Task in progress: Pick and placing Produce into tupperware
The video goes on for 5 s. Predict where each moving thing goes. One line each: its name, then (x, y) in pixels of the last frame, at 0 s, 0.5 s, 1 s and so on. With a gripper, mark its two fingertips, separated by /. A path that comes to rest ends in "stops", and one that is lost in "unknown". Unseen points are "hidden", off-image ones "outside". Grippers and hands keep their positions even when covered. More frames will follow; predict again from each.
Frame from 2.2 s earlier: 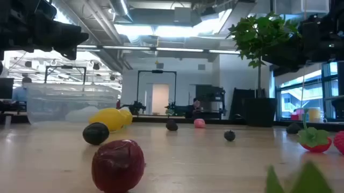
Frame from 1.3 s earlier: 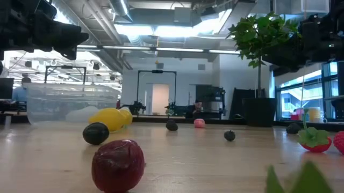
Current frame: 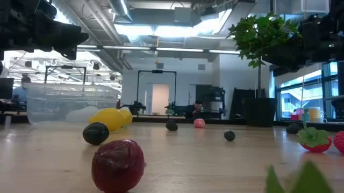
robot's left gripper: (88, 36)/(81, 31) (88, 36)/(81, 31) (88, 36)/(81, 31) (88, 36)/(81, 31) (90, 38)/(84, 33) (90, 38)/(84, 34) (91, 37)/(85, 34) (93, 39)/(83, 33) (93, 38)/(82, 32) (93, 39)/(83, 33) (94, 41)/(84, 35)
robot's right gripper: (261, 52)/(261, 59) (261, 52)/(261, 59) (261, 52)/(261, 59) (261, 52)/(261, 59) (261, 52)/(261, 59) (261, 52)/(261, 60) (262, 54)/(261, 63) (262, 53)/(261, 61) (254, 35)/(252, 42) (205, 65)/(207, 68) (198, 96)/(200, 98)

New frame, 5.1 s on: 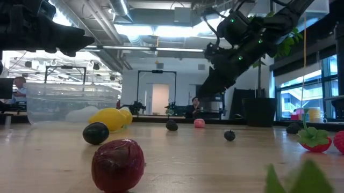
robot's left gripper: (94, 40)/(85, 34) (92, 28)/(81, 19) outside (77, 26)/(45, 12) (45, 45)/(3, 28) (1, 79)/outside outside outside outside (26, 82)/(11, 81) (80, 65)/(75, 64)
robot's right gripper: (196, 95)/(198, 97) (188, 82)/(189, 85) (186, 79)/(188, 83) stops

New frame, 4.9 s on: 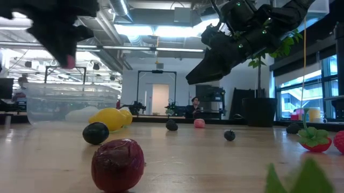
small pink fruit: (68, 62) (85, 64) (83, 79) (82, 94) (81, 109) (82, 120) stops
robot's left gripper: (73, 67)/(68, 66) (88, 70)/(86, 69) (85, 89)/(82, 88) (82, 105)/(78, 105) (82, 108)/(79, 108) (82, 108)/(78, 108) (95, 73)/(92, 71) (63, 56)/(58, 51) (7, 54)/(0, 49) outside outside

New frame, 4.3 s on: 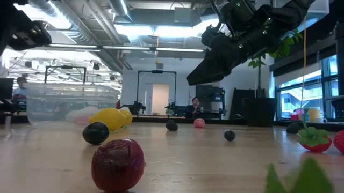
small pink fruit: hidden hidden hidden hidden hidden hidden (4, 114) (31, 101) (76, 81) (89, 84) (84, 96)
robot's left gripper: outside outside outside outside outside outside outside (36, 101)/(29, 99) (92, 72)/(91, 71) (88, 89)/(88, 89) (82, 104)/(82, 104)

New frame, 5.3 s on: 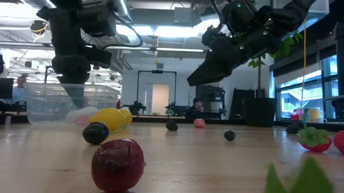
small pink fruit: (82, 103) (76, 121) stops
robot's left gripper: (81, 108)/(80, 108) (81, 107)/(81, 108) (80, 102)/(79, 101) (93, 63)/(90, 59) (93, 37)/(75, 16) (83, 29)/outside (40, 54)/outside (1, 96)/outside outside outside outside

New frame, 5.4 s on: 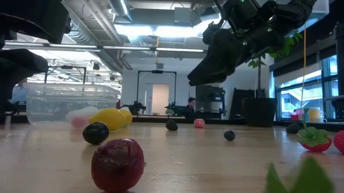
red toy strawberry: hidden (0, 141) (14, 112) (57, 66) (81, 55) (79, 74) (72, 99) (70, 104) (67, 110) (64, 118) (64, 118)
robot's left gripper: outside outside (4, 124)/outside (63, 73)/(56, 72) (86, 55)/(86, 54) (79, 89)/(79, 89) (72, 105)/(72, 105) (69, 109)/(69, 109) (69, 109)/(69, 109) (70, 108)/(70, 108) (94, 83)/(93, 81)

